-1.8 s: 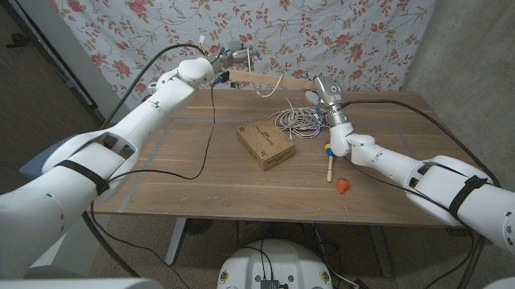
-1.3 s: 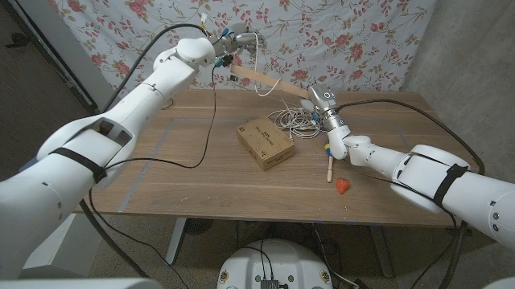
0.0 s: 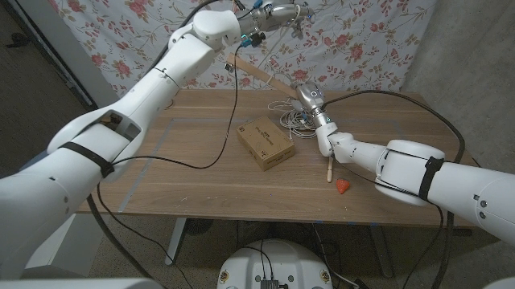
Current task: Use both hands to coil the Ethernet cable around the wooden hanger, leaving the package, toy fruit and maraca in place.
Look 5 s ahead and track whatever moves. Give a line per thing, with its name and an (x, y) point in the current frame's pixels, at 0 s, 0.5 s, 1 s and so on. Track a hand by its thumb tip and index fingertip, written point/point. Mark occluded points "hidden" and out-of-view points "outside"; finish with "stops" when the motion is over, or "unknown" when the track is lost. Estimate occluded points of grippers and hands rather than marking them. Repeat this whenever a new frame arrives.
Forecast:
wooden clip hanger: (263, 78) (276, 73) (286, 66) (286, 53) (303, 28) (327, 17) (317, 21) (301, 26) (281, 29) (273, 32) (279, 30)
white Ethernet cable: (295, 112) (297, 111) (299, 111) (300, 112) (301, 104) (307, 101) (306, 102) (303, 103) (299, 104) stops
left robot hand: (307, 13)/(312, 15) (313, 27)/(318, 27) (315, 42)/(319, 41) (295, 65)/(299, 63) (285, 75)/(282, 71) (274, 79)/(280, 79) (274, 75)/(277, 66) (279, 71)/(281, 56) (289, 67)/(293, 55) (292, 66)/(296, 61) (290, 69)/(296, 67)
right robot hand: (294, 98)/(297, 87) (300, 90)/(304, 79) (307, 81)/(311, 71) (315, 68)/(323, 59) (330, 54)/(338, 43) (341, 49)/(352, 39) (336, 50)/(346, 40) (327, 51)/(336, 41) (314, 52)/(323, 40) (309, 53)/(317, 40) (313, 52)/(322, 40)

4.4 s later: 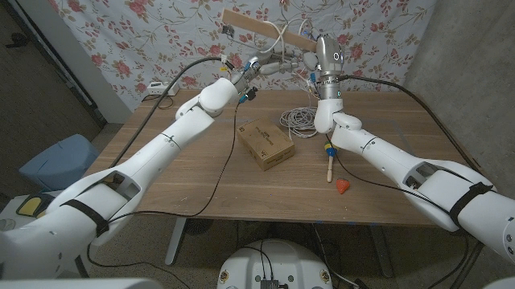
wooden clip hanger: (272, 33) (278, 30) (285, 28) (295, 30) (298, 35) (300, 32) (296, 32) (281, 48) (267, 57) (260, 63) (263, 65)
left robot hand: (292, 66)/(296, 59) (291, 68)/(296, 66) (287, 72)/(294, 74) (270, 82)/(278, 82) (268, 86)/(276, 87) (267, 100)/(274, 102) (250, 90)/(257, 90) (243, 71)/(249, 70) (243, 56)/(248, 54) (252, 48)/(257, 46) (265, 39)/(268, 36)
right robot hand: (308, 53)/(316, 40) (312, 52)/(321, 40) (317, 51)/(327, 39) (325, 52)/(335, 41) (327, 54)/(336, 43) (329, 51)/(339, 40) (327, 53)/(336, 42) (316, 60)/(322, 45) (302, 70)/(307, 55) (291, 82)/(295, 68) (287, 87)/(290, 75)

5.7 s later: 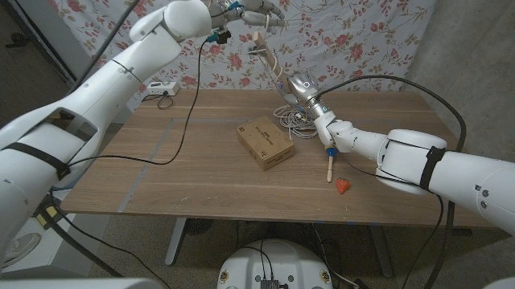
wooden clip hanger: (271, 64) (266, 70) (267, 68) (267, 69) (265, 73) (261, 85) (260, 110) (261, 122) (262, 124) (267, 123) (274, 120)
white Ethernet cable: (294, 111) (291, 119) (295, 116) (295, 117) stops
left robot hand: (285, 23)/(282, 16) (301, 6)/(304, 2) (311, 10)/(310, 2) (307, 6)/(304, 0) (285, 1)/(283, 0) (266, 6)/(265, 0) (262, 11)/(263, 0) (259, 15)/(262, 0) (257, 16)/(262, 0) (254, 18)/(259, 0) (253, 19)/(257, 0)
right robot hand: (283, 90)/(286, 79) (286, 95)/(289, 83) (286, 93)/(289, 80) (286, 92)/(290, 80) (286, 93)/(289, 80) (286, 95)/(287, 82) (286, 100)/(283, 88) (288, 104)/(283, 94) (290, 108)/(284, 99) (299, 110)/(286, 102) (307, 111)/(291, 100)

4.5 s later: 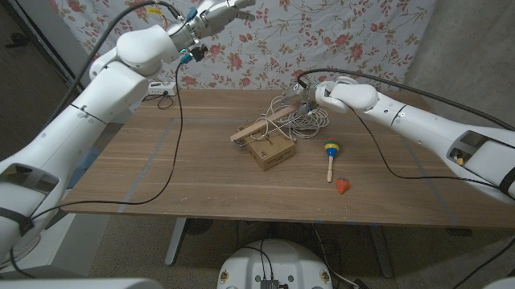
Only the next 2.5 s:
wooden clip hanger: (267, 123) (274, 120) (279, 124) stops
left robot hand: (254, 18)/(259, 0) (253, 19)/(257, 0) (252, 19)/(255, 0) (250, 23)/(252, 2) (246, 31)/(246, 7) (242, 39)/(240, 12)
right robot hand: (299, 110)/(286, 102) (307, 111)/(291, 100) (291, 107)/(277, 100) (285, 99)/(272, 93) (292, 86)/(283, 75) (298, 73)/(294, 56)

